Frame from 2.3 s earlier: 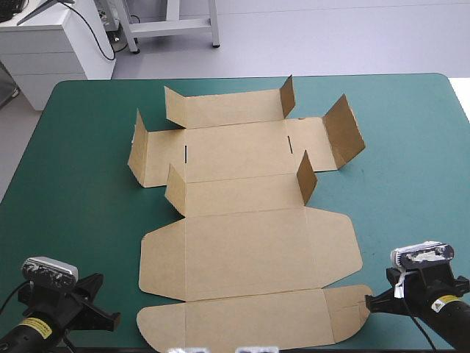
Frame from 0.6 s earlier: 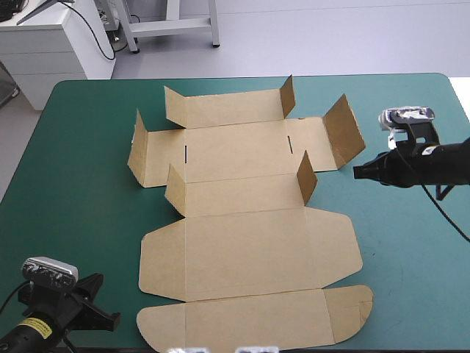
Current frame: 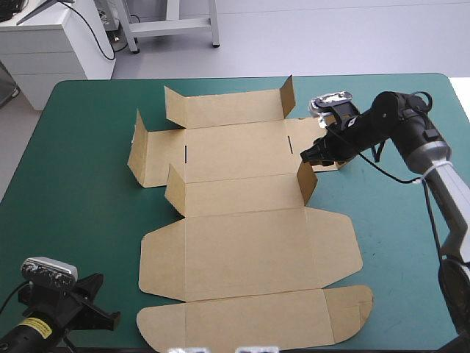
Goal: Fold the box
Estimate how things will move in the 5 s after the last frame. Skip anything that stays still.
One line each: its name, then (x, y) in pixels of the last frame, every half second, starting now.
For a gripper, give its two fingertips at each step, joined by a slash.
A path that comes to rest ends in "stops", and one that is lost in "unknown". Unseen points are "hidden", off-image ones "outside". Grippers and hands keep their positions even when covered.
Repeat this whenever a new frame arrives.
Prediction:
brown cardboard box: (249, 220) (249, 220) (249, 220) (252, 221) (259, 224) (253, 225) (241, 232) (237, 239) (235, 238) (233, 232) (232, 227)
right gripper: (307, 163)/(324, 162) (298, 173)/(314, 174) (299, 178)/(312, 178) (307, 180)/(311, 179) (303, 180)/(307, 178) (288, 176)/(291, 173) (266, 173)/(267, 170) (248, 177)/(248, 173) (239, 176)/(239, 173) (239, 171)/(240, 167) (242, 168)/(243, 157)

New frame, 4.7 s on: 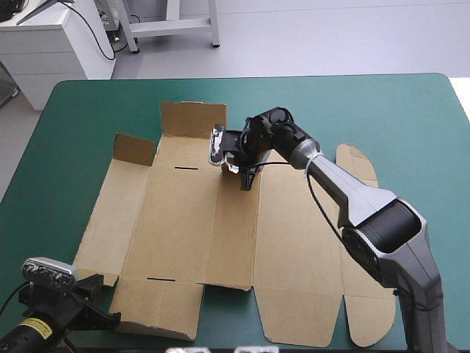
left gripper: (98, 274)/(104, 277) (98, 274)/(104, 277) (97, 270)/(102, 273) (94, 260)/(100, 262) (92, 249)/(97, 252) (88, 204)/(91, 208) (76, 195)/(78, 200) (77, 197)/(79, 203) (83, 198)/(85, 205) (96, 204)/(94, 210) (111, 210)/(104, 216)
right gripper: (240, 168)/(241, 165) (245, 158)/(248, 144) (270, 153)/(275, 137) (318, 179)/(328, 168) (366, 204)/(382, 199) (374, 221)/(391, 217) (392, 223)/(408, 220) stops

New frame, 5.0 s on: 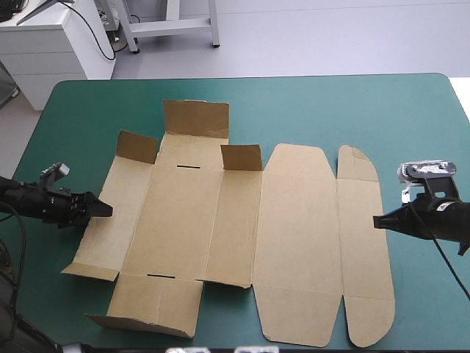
brown cardboard box: (232, 227) (233, 227) (234, 227) (239, 225) (250, 218) (261, 213) (270, 218) (279, 221) (286, 222) stops
left gripper: (112, 210)/(105, 216) (128, 211)/(119, 218) (130, 217)/(123, 222) (139, 203)/(137, 206) (170, 152)/(171, 154) (201, 108)/(203, 109) (227, 110)/(229, 113) (251, 114)/(251, 118) (259, 126)/(259, 130) (262, 133)/(262, 138) (262, 133)/(262, 138)
right gripper: (394, 220)/(409, 218) (394, 220)/(409, 218) (394, 220)/(409, 218) (395, 220)/(410, 218) (398, 219)/(413, 217) (400, 218)/(416, 216) (401, 213)/(417, 211) (403, 206)/(417, 205) (403, 192)/(418, 190) (400, 161)/(414, 159) (392, 125)/(404, 123)

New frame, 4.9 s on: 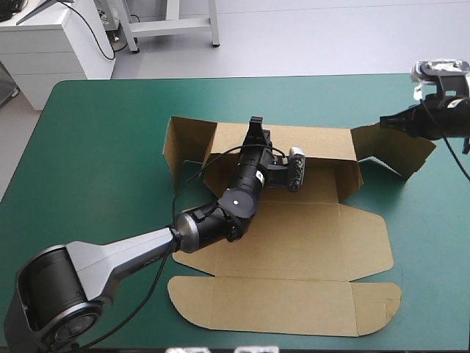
brown cardboard box: (286, 224) (286, 225) (283, 226) (279, 227) (277, 228) (276, 229) (276, 229) (276, 228) (275, 226) (280, 229) (282, 231)
left gripper: (261, 134)/(261, 138) (263, 131)/(263, 136) (265, 129)/(265, 135) (266, 129)/(266, 135) (267, 129)/(267, 135) (267, 129)/(267, 134) (266, 129)/(266, 134) (265, 128)/(265, 133) (264, 127)/(264, 132) (265, 127)/(265, 137) (272, 138)/(272, 150)
right gripper: (397, 126)/(409, 124) (382, 123)/(391, 122) (373, 129)/(380, 128) (368, 154)/(376, 153) (357, 172)/(366, 172) (349, 175)/(360, 174) (348, 179)/(359, 172) (338, 183)/(354, 170) (336, 166)/(351, 159) (340, 163)/(348, 160) (339, 163)/(346, 160)

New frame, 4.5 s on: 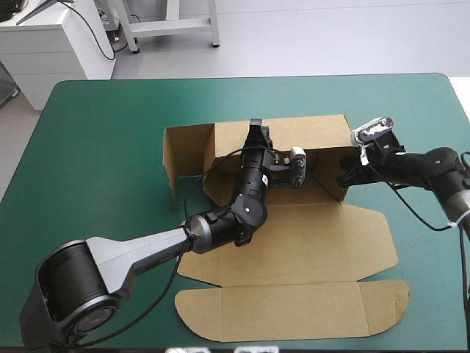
brown cardboard box: (280, 229) (282, 231) (285, 233) (287, 235) (282, 240) (272, 238) (270, 239) (268, 240) (266, 239) stops
left gripper: (265, 127)/(265, 137) (272, 138)/(273, 150) (280, 149)/(280, 164) (289, 164)/(289, 182) (188, 132)/(218, 109) (79, 109)/(119, 116) (64, 121)/(97, 130) (52, 132)/(79, 142) (57, 136)/(85, 144) (60, 138)/(88, 146) (62, 140)/(90, 148)
right gripper: (340, 163)/(347, 160) (339, 163)/(346, 160) (337, 163)/(344, 160) (336, 163)/(342, 160) (323, 160)/(329, 158) (325, 156)/(330, 154) (314, 160)/(320, 159) (306, 162)/(313, 160) (308, 149)/(321, 148) (303, 152)/(321, 149) (301, 164)/(312, 161)

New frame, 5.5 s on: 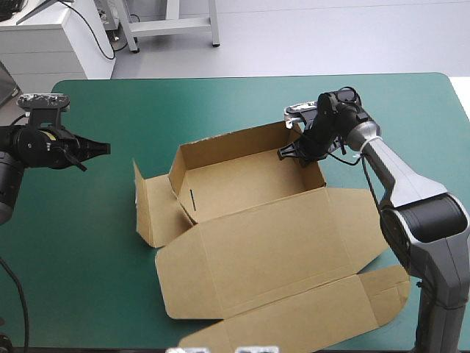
brown cardboard box: (271, 242) (272, 232) (268, 198) (263, 181) (258, 185) (257, 188) (260, 190) (259, 199) (256, 206) (250, 209) (248, 208)
left gripper: (63, 141)/(90, 149) (85, 146)/(93, 152) (110, 143)/(112, 148) (137, 122)/(138, 127) (155, 126)/(156, 130) (169, 130)/(169, 135) (177, 133)/(169, 135) (185, 149)/(169, 151) (181, 158)/(165, 158) (169, 155)/(160, 155) (172, 150)/(167, 150)
right gripper: (302, 165)/(307, 163) (309, 156)/(314, 154) (328, 127)/(334, 126) (330, 109)/(336, 108) (314, 109)/(320, 108) (305, 111)/(311, 109) (306, 113)/(312, 112) (296, 119)/(302, 117) (290, 125)/(296, 122) (288, 130)/(294, 128) (295, 133)/(301, 131)

